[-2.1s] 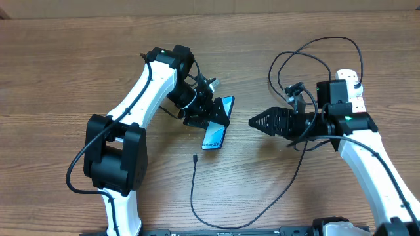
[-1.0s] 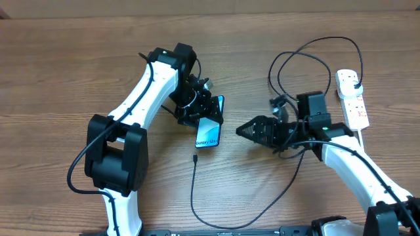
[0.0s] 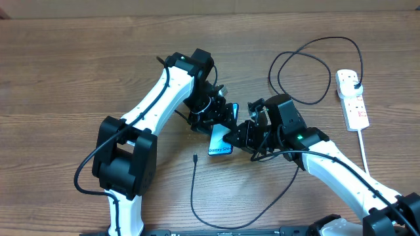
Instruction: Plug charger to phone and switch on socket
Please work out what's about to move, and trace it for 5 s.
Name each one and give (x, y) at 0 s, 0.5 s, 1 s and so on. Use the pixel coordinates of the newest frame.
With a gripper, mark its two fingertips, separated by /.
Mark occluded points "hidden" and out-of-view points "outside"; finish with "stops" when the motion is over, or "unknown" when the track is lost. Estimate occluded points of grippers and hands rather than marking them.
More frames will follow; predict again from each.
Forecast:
Galaxy smartphone: (224, 129) (227, 120) (226, 105) (226, 96) (228, 92) (230, 95) (230, 98) (229, 102) (228, 105) (220, 124) (228, 135)
robot's left gripper: (215, 133)/(236, 129) (217, 130)/(236, 125) (234, 104)/(238, 99) (232, 94)/(232, 90) (231, 93)/(231, 91) (233, 95)/(234, 94) (234, 97)/(235, 96) (234, 99)/(234, 98) (231, 103)/(231, 103) (224, 125)/(224, 125) (232, 133)/(232, 133)
robot's right gripper: (225, 139)/(227, 140) (228, 136)/(228, 136) (228, 120)/(228, 120) (229, 106)/(229, 106) (230, 108)/(230, 108) (230, 111)/(230, 111) (230, 115)/(230, 115) (230, 118)/(230, 118) (235, 114)/(234, 114) (261, 106)/(267, 122) (274, 116)/(292, 134)

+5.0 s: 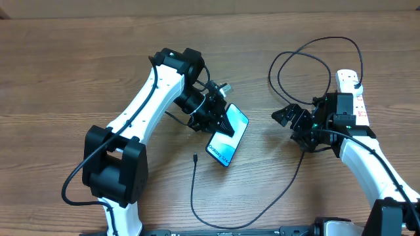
Galaxy smartphone: (228, 135) (230, 138) (235, 149) (243, 166) (252, 182) (254, 184) stops
robot's left gripper: (232, 133)/(232, 133) (235, 137)/(235, 137) (239, 149)/(239, 149) (236, 177)/(237, 176) (257, 184)/(257, 184) (260, 183)/(260, 182) stops

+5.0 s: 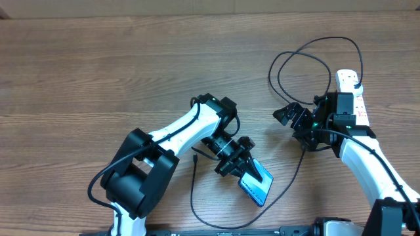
Galaxy smartphone: (256, 182) (256, 182) (256, 182) (256, 182) (256, 182) (256, 182) (257, 181) (254, 170) (253, 168) stops
robot's left gripper: (261, 181)/(261, 181) (261, 181)/(261, 181) (261, 181)/(261, 181) (261, 181)/(261, 181) (261, 181)/(261, 181) (261, 181)/(261, 181) (262, 180)/(263, 180) (259, 169)/(259, 169) (258, 167)/(258, 167) stops

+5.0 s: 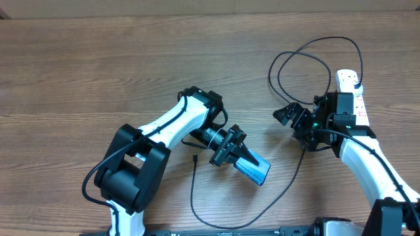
Galaxy smartphone: (252, 167) (253, 166) (251, 167) (245, 163) (234, 147) (219, 129) (200, 112) (176, 118) (171, 122) (169, 116) (169, 114)
robot's left gripper: (258, 165)/(258, 165) (258, 164)/(258, 164) (258, 165)/(258, 164) (244, 167)/(244, 166) (242, 141)/(242, 141) (217, 124)/(217, 124) (203, 110)/(203, 110) (176, 112)/(176, 111) (173, 122)/(173, 122) (171, 111)/(171, 111) (171, 111)/(171, 111)

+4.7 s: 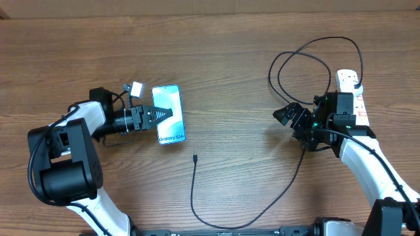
robot's right gripper: (276, 115)/(294, 132) (277, 107)/(296, 124) (275, 106)/(293, 122) (262, 131)/(262, 132) (216, 147)/(228, 147) (199, 157)/(219, 155) (202, 155)/(212, 154) (200, 154)/(209, 153) (191, 154)/(208, 152) (186, 160)/(205, 158) (185, 160)/(206, 158)

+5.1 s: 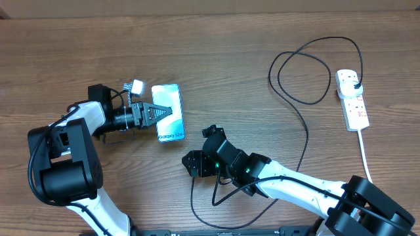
robot's right gripper: (185, 160)/(207, 158) (185, 160)/(207, 158) (188, 149)/(212, 148) (177, 162)/(207, 159) (180, 159)/(200, 158) (182, 161)/(199, 161) (187, 165)/(202, 166) (193, 167)/(203, 167) (196, 167)/(202, 167) stops

